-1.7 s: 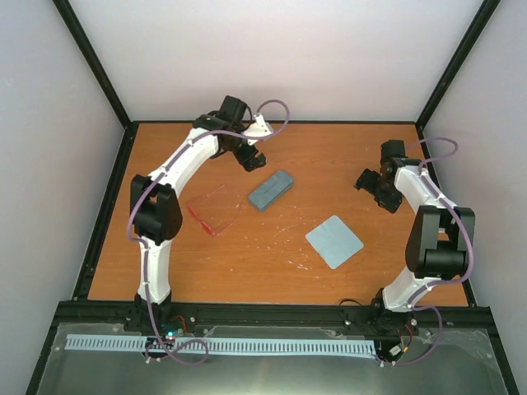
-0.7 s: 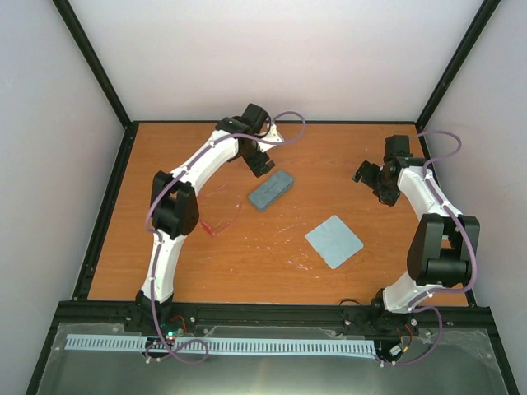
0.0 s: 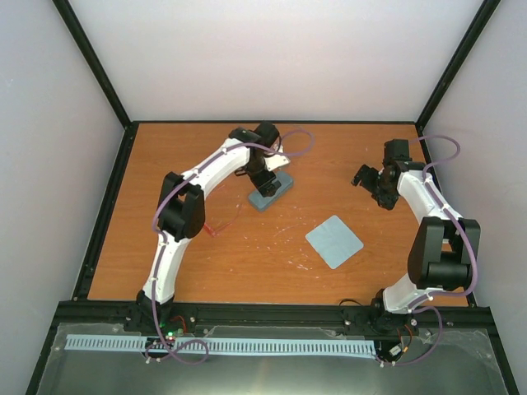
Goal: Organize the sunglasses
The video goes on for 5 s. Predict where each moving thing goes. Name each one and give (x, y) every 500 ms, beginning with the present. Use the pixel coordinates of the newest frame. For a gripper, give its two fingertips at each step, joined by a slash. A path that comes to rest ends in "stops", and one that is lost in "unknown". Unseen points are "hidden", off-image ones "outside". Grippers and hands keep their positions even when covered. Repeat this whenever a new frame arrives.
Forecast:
grey glasses case with green lining: (271, 190) (271, 190) (272, 191) (284, 165) (293, 149) (293, 150) (294, 150) (295, 151) (295, 153) (294, 156) (292, 161)
robot's left gripper: (256, 175)/(272, 195) (255, 184)/(271, 204) (255, 195)/(266, 209) (276, 186)/(285, 198) (284, 168)/(285, 175) (289, 166)/(286, 172) (290, 166)/(287, 172) (291, 168)/(288, 174) (291, 168)/(288, 175) (286, 164)/(286, 173) (276, 158)/(278, 167)
robot's right gripper: (355, 183)/(378, 200) (354, 185)/(378, 202) (353, 185)/(376, 202) (339, 174)/(360, 186) (326, 157)/(338, 160) (306, 153)/(315, 150) (304, 146)/(307, 141) (299, 148)/(298, 142) (297, 148)/(296, 145) (294, 152)/(295, 149) (295, 152)/(297, 150)

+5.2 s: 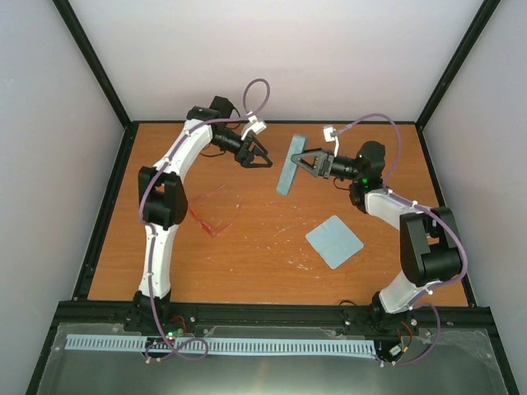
grey glasses case with green lining: (291, 165) (291, 159) (283, 162) (282, 163) (285, 163) (282, 166) (274, 164) (273, 148) (273, 142) (270, 143) (274, 148)
robot's left gripper: (267, 155)/(271, 165) (267, 146)/(267, 155) (280, 156)/(277, 165) (278, 156)/(277, 167) (272, 153)/(274, 165) (264, 152)/(269, 165) (249, 151)/(258, 164) (247, 150)/(252, 157) (256, 153)/(258, 156) (261, 153)/(261, 154) (254, 147)/(255, 149)
robot's right gripper: (293, 158)/(294, 155) (291, 152)/(294, 150) (281, 155)/(286, 153) (280, 156)/(285, 154) (283, 156)/(290, 156) (284, 159)/(292, 160) (276, 161)/(283, 159) (279, 143)/(284, 144) (279, 137)/(284, 138) (277, 139)/(281, 140) (326, 150)/(345, 156)

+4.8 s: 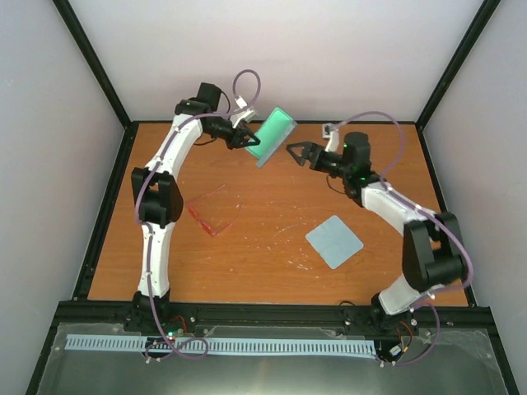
grey glasses case with green lining: (272, 137) (278, 164) (284, 177) stops
light blue cleaning cloth: (334, 242) (334, 242) (334, 242) (334, 242) (334, 242) (334, 242) (333, 241) (315, 234) (309, 230) stops
robot's left gripper: (258, 142)/(259, 143) (263, 151)/(263, 154) (273, 164)/(273, 167) (275, 160)/(275, 169) (275, 141)/(279, 168) (267, 128)/(281, 152) (246, 132)/(263, 153) (247, 137)/(263, 158) (255, 142)/(270, 162) (264, 163)/(278, 180) (262, 160)/(277, 177)
robot's right gripper: (288, 147)/(304, 151) (338, 160)/(351, 165) (337, 156)/(355, 162) (334, 158)/(355, 165) (338, 166)/(356, 171) (320, 220)/(320, 220) (318, 243)/(318, 243) (300, 234)/(300, 234) (281, 216)/(289, 216) (320, 207)/(331, 207) (319, 207)/(328, 206)

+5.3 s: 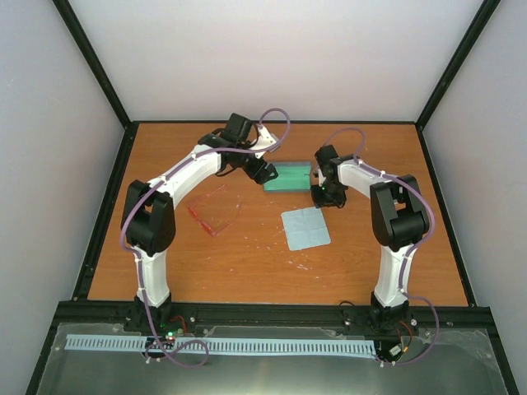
light blue cleaning cloth: (306, 228) (307, 226) (308, 224) (310, 224) stops
robot's left gripper: (261, 160)/(276, 176) (259, 163)/(274, 179) (272, 174)/(283, 190) (281, 194)/(287, 204) (289, 200)/(293, 208) (287, 204)/(291, 211) (290, 205)/(292, 208) (292, 206)/(292, 206) (296, 197)/(296, 197) (298, 198)/(298, 198) (293, 207)/(293, 207)
robot's right gripper: (317, 206)/(326, 205) (313, 209)/(316, 209) (318, 206)/(318, 206) (321, 205)/(321, 205) (320, 204)/(320, 204) (320, 203)/(320, 203) (320, 203)/(320, 203) (320, 203)/(320, 203) (322, 199)/(322, 199) (323, 201)/(323, 201) (324, 210)/(324, 210)

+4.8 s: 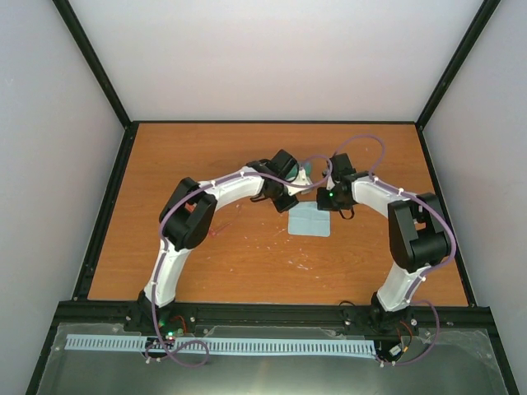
light blue cleaning cloth: (310, 219) (310, 222) (310, 226) (309, 228) (308, 231) stops
robot's left gripper: (294, 206)/(294, 206) (296, 211)/(296, 211) (296, 219)/(296, 219) (295, 221)/(295, 221) (292, 227)/(292, 227) (288, 229)/(291, 235) (286, 218)/(291, 229) (276, 188)/(283, 198) (277, 191)/(283, 201) (279, 195)/(285, 205) (284, 206)/(289, 215)
robot's right gripper: (323, 205)/(323, 205) (325, 212)/(325, 212) (326, 219)/(326, 219) (325, 222)/(325, 222) (320, 228)/(325, 228) (316, 233)/(323, 234) (316, 230)/(329, 232) (323, 230)/(337, 233) (320, 229)/(328, 231) (324, 233)/(324, 233) (325, 233)/(325, 233)

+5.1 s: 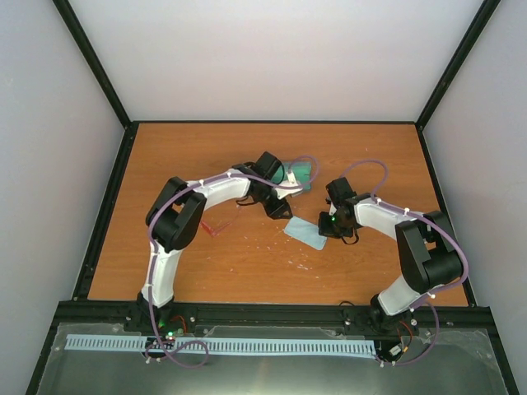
light blue cleaning cloth: (306, 233) (306, 233) (306, 233) (306, 230) (301, 218) (295, 201) (290, 188) stops
robot's left gripper: (287, 209)/(292, 218) (291, 216)/(294, 224) (294, 219)/(296, 222) (294, 220)/(294, 220) (285, 209)/(285, 209) (279, 195)/(279, 195) (273, 183)/(273, 183) (272, 181)/(272, 181) (273, 180)/(273, 180) (269, 180)/(273, 183) (262, 178)/(273, 189)
robot's right gripper: (325, 233)/(325, 233) (325, 232)/(325, 232) (325, 233)/(325, 233) (324, 227)/(324, 227) (319, 212)/(319, 212) (312, 195)/(312, 195) (306, 181)/(306, 181) (304, 177)/(304, 177) (304, 176)/(304, 176) (301, 175)/(306, 175) (299, 176)/(312, 177)

